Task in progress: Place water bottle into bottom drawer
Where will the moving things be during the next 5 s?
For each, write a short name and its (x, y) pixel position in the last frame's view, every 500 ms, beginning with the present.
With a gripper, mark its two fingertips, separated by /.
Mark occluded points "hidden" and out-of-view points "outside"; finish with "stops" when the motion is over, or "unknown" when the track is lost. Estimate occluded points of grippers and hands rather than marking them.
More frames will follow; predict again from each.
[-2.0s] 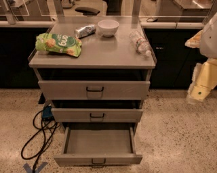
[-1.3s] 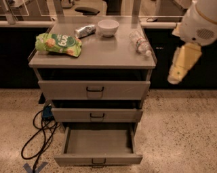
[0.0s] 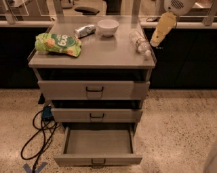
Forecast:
clear plastic water bottle: (140, 43) (139, 43) (140, 43) (140, 43) (140, 43) (132, 43) (128, 44) (127, 44) (124, 46) (123, 45) (127, 42)
robot gripper with yellow fingers: (154, 44)/(158, 21) (162, 50)/(166, 32) (157, 56)/(159, 39) (151, 56)/(153, 39) (144, 56)/(146, 39) (126, 52)/(131, 36) (119, 55)/(123, 39) (118, 55)/(123, 39) (121, 55)/(124, 41) (123, 53)/(125, 43) (128, 51)/(130, 42)

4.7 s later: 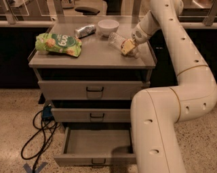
clear plastic water bottle: (123, 45) (129, 41) (147, 30) (170, 16) (179, 11) (170, 28) (159, 58) (152, 80) (151, 83) (144, 119) (138, 140)
robot gripper with yellow fingers: (123, 53)/(125, 44) (130, 51)/(132, 41) (146, 41)/(148, 32) (167, 29)/(170, 19) (174, 24)/(177, 14) (167, 43)/(171, 32) (158, 73)/(163, 62) (153, 94)/(158, 83) (153, 97)/(158, 86) (147, 132)/(151, 121) (141, 152)/(144, 141)

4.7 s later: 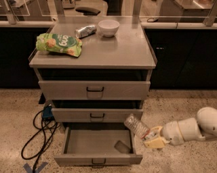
clear plastic water bottle: (142, 130) (136, 144) (130, 158) (122, 152) (115, 147) (110, 144) (113, 136) (116, 127) (114, 129) (111, 132) (109, 132)
robot gripper with yellow fingers: (144, 144)/(148, 132) (139, 157)/(142, 146) (133, 170)/(136, 159) (125, 164)/(127, 153) (116, 158)/(119, 148) (111, 154)/(114, 145) (113, 145)/(116, 137) (116, 137)/(119, 129) (114, 137)/(117, 130) (112, 138)/(114, 131) (111, 139)/(112, 132)

